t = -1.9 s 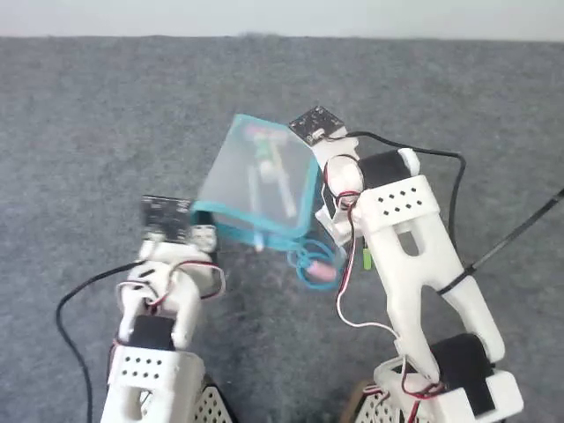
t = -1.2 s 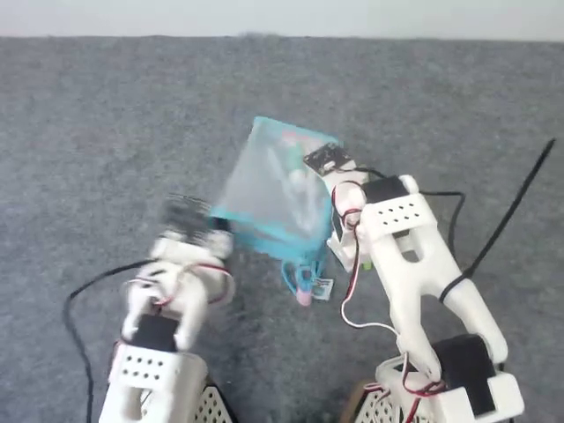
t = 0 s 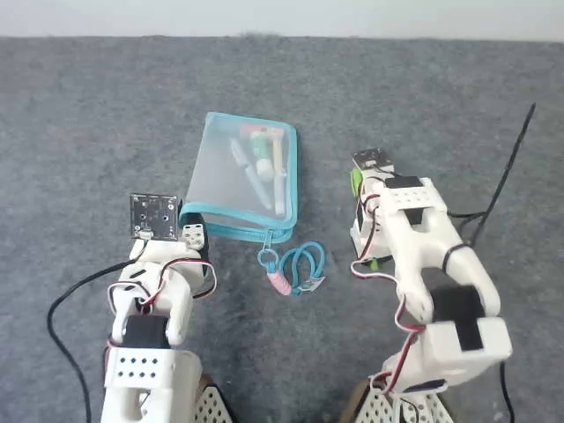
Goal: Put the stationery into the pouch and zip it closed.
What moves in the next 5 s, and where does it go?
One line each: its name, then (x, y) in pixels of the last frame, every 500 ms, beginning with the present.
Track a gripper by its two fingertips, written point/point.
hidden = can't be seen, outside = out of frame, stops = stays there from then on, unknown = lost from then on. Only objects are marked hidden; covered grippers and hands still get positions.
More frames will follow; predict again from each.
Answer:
translucent blue-trimmed zipper pouch: (244, 177) (246, 176) (251, 174) (264, 174) (272, 173) (275, 175) (273, 180) stops
green and black marker: (365, 220) (351, 208) (311, 247) (301, 234) (295, 198) (278, 175) (261, 162) (258, 162) stops
light blue pen: (251, 174) (253, 173) (257, 172) (269, 170) (277, 169) (280, 168) (277, 168) (274, 169) stops
green and white glue stick: (262, 155) (263, 154) (267, 152) (279, 151) (286, 150) (290, 152) (289, 155) stops
white pen: (279, 175) (281, 174) (286, 172) (297, 170) (305, 168) (309, 171) (308, 176) stops
pink eraser: (262, 131) (263, 131) (266, 130) (275, 129) (279, 128) (283, 130) stops
left gripper: (182, 200)/(189, 203) (185, 198)/(191, 201) (191, 193)/(197, 196) (216, 196)/(220, 199) (236, 202)/(242, 205) (235, 203)/(241, 206) (219, 201)/(225, 204) (213, 199)/(219, 203) stops
right gripper: (362, 228)/(374, 226) (354, 222)/(363, 219) (321, 259)/(330, 254) (310, 243)/(318, 237) (300, 208)/(310, 200) (301, 190)/(323, 177) (310, 211)/(348, 185) (308, 231)/(351, 196) (305, 234)/(346, 197) (300, 219)/(340, 182) (292, 214)/(307, 196)

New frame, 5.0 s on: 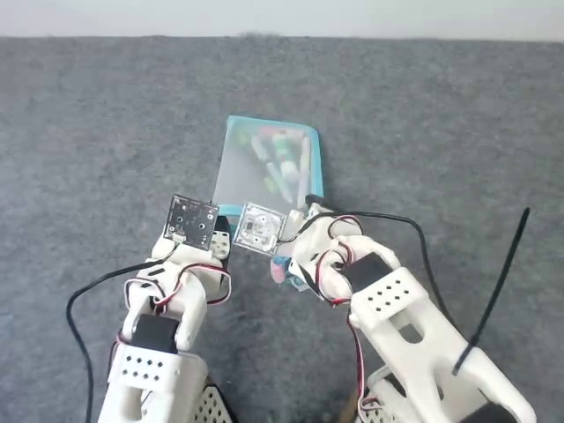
translucent blue-trimmed zipper pouch: (269, 182) (269, 176) (271, 167) (287, 142) (271, 160) (264, 175) (269, 176) (294, 174) (316, 175) (326, 181) (335, 190)
green and black marker: (257, 164) (259, 159) (263, 150) (276, 132) (269, 154) (268, 164) (272, 161) (291, 154) (310, 157) (319, 162) (322, 170)
light blue pen: (272, 170) (272, 166) (274, 159) (289, 141) (279, 160) (278, 170) (282, 167) (299, 163) (318, 165) (329, 171) (334, 180)
green and white glue stick: (285, 158) (286, 156) (287, 152) (303, 141) (292, 158) (290, 168) (294, 167) (311, 160) (333, 159) (343, 162) (351, 165)
white pen: (305, 175) (305, 174) (306, 172) (318, 159) (304, 175) (301, 185) (306, 185) (329, 179) (351, 179) (361, 182) (369, 183)
pink eraser: (282, 134) (283, 133) (286, 130) (300, 126) (293, 145) (293, 153) (295, 149) (310, 137) (330, 136) (340, 137) (343, 137)
left gripper: (213, 204)/(219, 206) (206, 201)/(219, 203) (189, 193)/(218, 196) (191, 197)/(219, 201) (257, 226)/(298, 251) (261, 222)/(285, 242) (250, 221)/(261, 228) (225, 207)/(233, 213) (226, 208)/(235, 214) (230, 213)/(252, 226) (232, 213)/(276, 236)
right gripper: (292, 214)/(307, 196) (299, 210)/(306, 204) (304, 206)/(310, 201) (321, 170)/(327, 165) (299, 189)/(305, 184) (287, 206)/(293, 201) (293, 214)/(299, 209) (321, 216)/(327, 210) (345, 216)/(351, 211) (349, 224)/(356, 219) (348, 233)/(359, 225)

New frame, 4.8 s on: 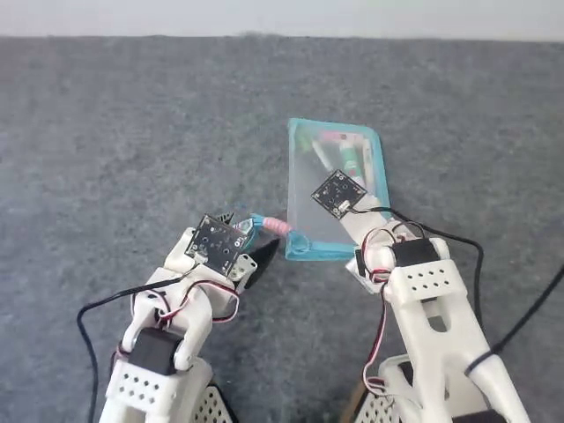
left gripper: (234, 212)/(280, 238) (228, 214)/(270, 233) (210, 210)/(253, 221) (161, 186)/(216, 188) (157, 193)/(209, 185) (152, 219)/(196, 216) (146, 245)/(182, 248) (155, 260)/(189, 266) (159, 266)/(192, 273) stops
right gripper: (352, 232)/(360, 226) (342, 235)/(359, 224) (339, 235)/(364, 220) (366, 232)/(394, 221) (394, 259)/(420, 251) (399, 274)/(423, 267) (405, 288)/(426, 284) (405, 293)/(426, 288) stops

